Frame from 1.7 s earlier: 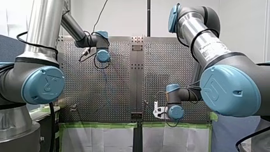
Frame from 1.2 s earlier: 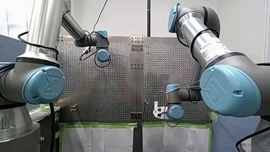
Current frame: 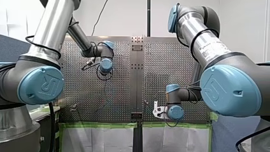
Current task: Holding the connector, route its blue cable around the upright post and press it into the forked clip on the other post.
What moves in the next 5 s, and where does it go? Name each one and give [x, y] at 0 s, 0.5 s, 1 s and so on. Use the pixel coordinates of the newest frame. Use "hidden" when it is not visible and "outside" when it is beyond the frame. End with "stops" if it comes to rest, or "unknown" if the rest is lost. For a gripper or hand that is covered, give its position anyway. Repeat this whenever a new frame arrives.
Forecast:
robot's left gripper: [105, 72] [105, 82] [106, 88] [106, 96] [108, 96] [108, 98] [107, 106] [112, 108] [119, 109] [125, 112] [132, 110]

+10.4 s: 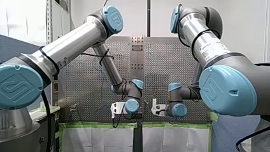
blue cable with connector: [119, 104] [121, 103] [122, 103] [123, 102] [123, 102] [125, 102] stops
robot's left gripper: [130, 109] [136, 106] [137, 106] [138, 105] [138, 106] [137, 105] [137, 108] [138, 108] [137, 109] [136, 109] [134, 109]
robot's right gripper: [161, 110] [165, 109] [168, 107] [168, 105] [170, 105] [173, 103] [174, 104] [174, 104] [174, 104] stops

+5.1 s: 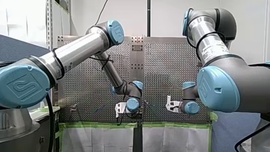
robot's left gripper: [134, 109] [132, 109] [131, 107] [130, 106] [129, 105] [128, 104] [127, 104] [127, 104] [126, 103] [126, 103] [124, 102]
robot's right gripper: [176, 106] [176, 112] [177, 111] [177, 109] [178, 107] [179, 105] [181, 111] [181, 110] [180, 105] [183, 103] [189, 101]

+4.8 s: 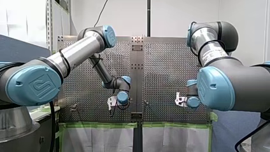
robot's left gripper: [125, 103] [124, 103] [126, 107] [132, 108] [135, 108] [140, 104] [144, 105] [145, 105] [144, 105] [141, 99] [137, 96]
robot's right gripper: [188, 101] [189, 101] [188, 103] [186, 103] [185, 104] [185, 104] [184, 105] [183, 105] stops

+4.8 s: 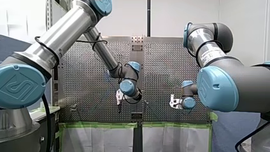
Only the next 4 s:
robot's left gripper: [139, 97] [134, 95] [130, 93] [126, 90] [123, 85] [119, 80] [119, 68] [116, 71] [114, 71]
robot's right gripper: [182, 105] [181, 105] [180, 105] [180, 105] [180, 105] [180, 105] [180, 104] [179, 98] [178, 89]

